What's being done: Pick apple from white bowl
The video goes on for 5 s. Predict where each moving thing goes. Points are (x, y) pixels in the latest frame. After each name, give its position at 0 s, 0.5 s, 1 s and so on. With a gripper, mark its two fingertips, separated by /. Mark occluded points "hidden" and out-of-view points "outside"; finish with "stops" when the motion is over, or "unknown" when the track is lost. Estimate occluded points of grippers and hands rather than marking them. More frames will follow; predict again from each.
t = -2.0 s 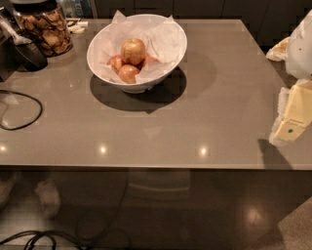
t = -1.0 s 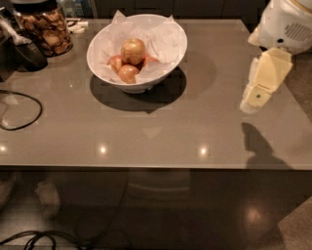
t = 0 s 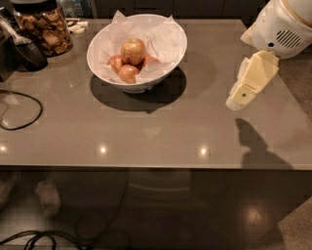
robot gripper: (232, 106)/(242, 38) (216, 96)/(232, 31) (210, 94)/(229, 31) (191, 81)/(213, 27) (185, 76)/(208, 25) (175, 69)/(200, 23) (165, 60)/(191, 20) (157, 61)/(182, 22) (140, 59)/(165, 20) (133, 56)/(156, 19) (130, 53)/(151, 17)

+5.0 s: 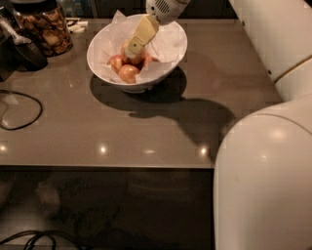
robot gripper: (130, 53)/(151, 17) (131, 51)/(152, 16) (132, 49)/(153, 16) (130, 50)/(151, 18) (126, 54)/(145, 22) (125, 56)/(144, 26) (125, 59)/(142, 29) (126, 60)/(142, 31) (126, 60)/(141, 33) (127, 61)/(140, 36) (128, 60)/(138, 42)

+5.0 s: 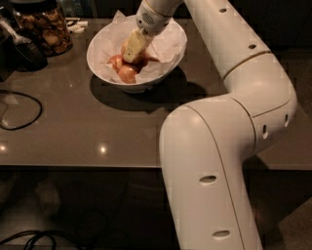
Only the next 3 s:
yellow-red apple: (134, 51) (134, 49) (138, 42) (139, 32) (138, 22) (140, 15) (142, 8)
robot gripper: (128, 60)/(138, 42) (128, 58)/(139, 41) (132, 51)/(142, 35) (133, 42)/(143, 25) (133, 32)/(143, 15) (135, 24)/(145, 8) (137, 16)/(147, 0)

